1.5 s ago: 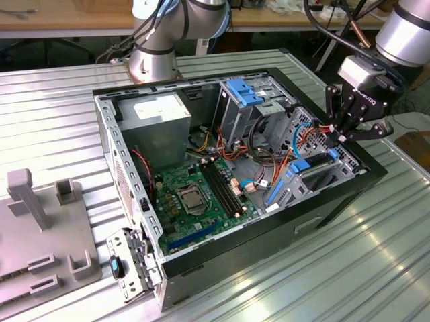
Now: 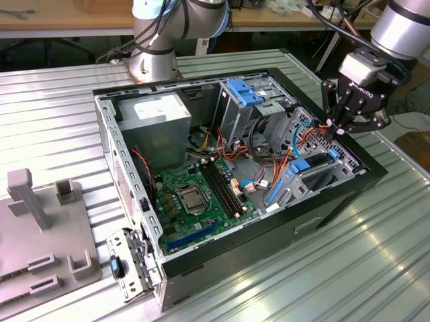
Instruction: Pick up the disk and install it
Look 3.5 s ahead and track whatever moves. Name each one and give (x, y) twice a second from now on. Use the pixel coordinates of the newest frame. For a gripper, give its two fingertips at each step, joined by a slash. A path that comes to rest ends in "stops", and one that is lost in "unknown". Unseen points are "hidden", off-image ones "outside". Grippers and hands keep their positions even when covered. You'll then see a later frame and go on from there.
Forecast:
gripper: (330, 137)/(330, 137) (329, 136)/(332, 138) (326, 132)/(334, 139) (324, 130)/(332, 137) stops

